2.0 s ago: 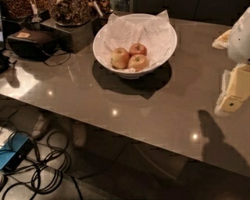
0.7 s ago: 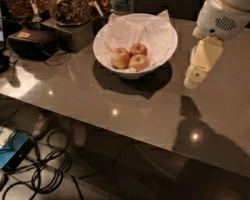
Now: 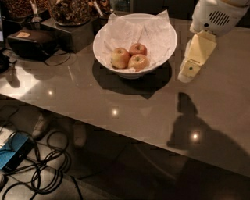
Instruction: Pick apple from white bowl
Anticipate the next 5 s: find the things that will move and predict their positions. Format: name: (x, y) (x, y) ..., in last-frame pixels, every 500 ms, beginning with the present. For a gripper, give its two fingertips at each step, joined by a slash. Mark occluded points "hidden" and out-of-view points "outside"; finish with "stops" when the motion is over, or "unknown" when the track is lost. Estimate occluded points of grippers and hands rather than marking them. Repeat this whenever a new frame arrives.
robot gripper: (183, 80)/(188, 69) (169, 71)/(176, 60) (154, 61)/(163, 51) (143, 56)/(156, 45) (141, 58)/(157, 45) (139, 61)/(159, 46) (136, 64)/(160, 49) (129, 62)/(153, 50) (125, 61)/(147, 51) (122, 60)/(142, 52) (126, 64)/(147, 55)

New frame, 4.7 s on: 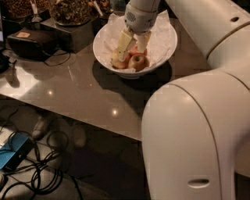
robot gripper: (121, 60)/(141, 52) (128, 65)/(149, 57) (136, 69)/(157, 62) (138, 69)/(159, 63) (138, 69)/(158, 62) (136, 68)/(157, 60) (134, 68)/(156, 59) (132, 67)/(152, 60) (131, 68)/(151, 61) (131, 69)/(150, 62) (132, 72)/(150, 65)

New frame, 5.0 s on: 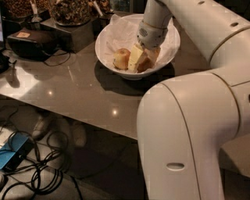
red-yellow apple: (142, 65) (141, 64) (141, 63) (140, 63) (139, 62) (137, 61) (135, 58) (135, 55) (134, 53) (133, 50) (132, 45)
yellowish apple: (123, 59) (123, 58) (122, 58) (122, 57) stops
robot gripper: (132, 72)/(150, 65) (132, 72)/(149, 65) (131, 72)/(148, 65) (129, 72)/(147, 64) (129, 71)/(145, 63) (127, 70)/(143, 61) (126, 68)/(142, 58) (126, 64)/(141, 54) (126, 62)/(140, 50) (125, 60)/(139, 47) (124, 55)/(137, 42)

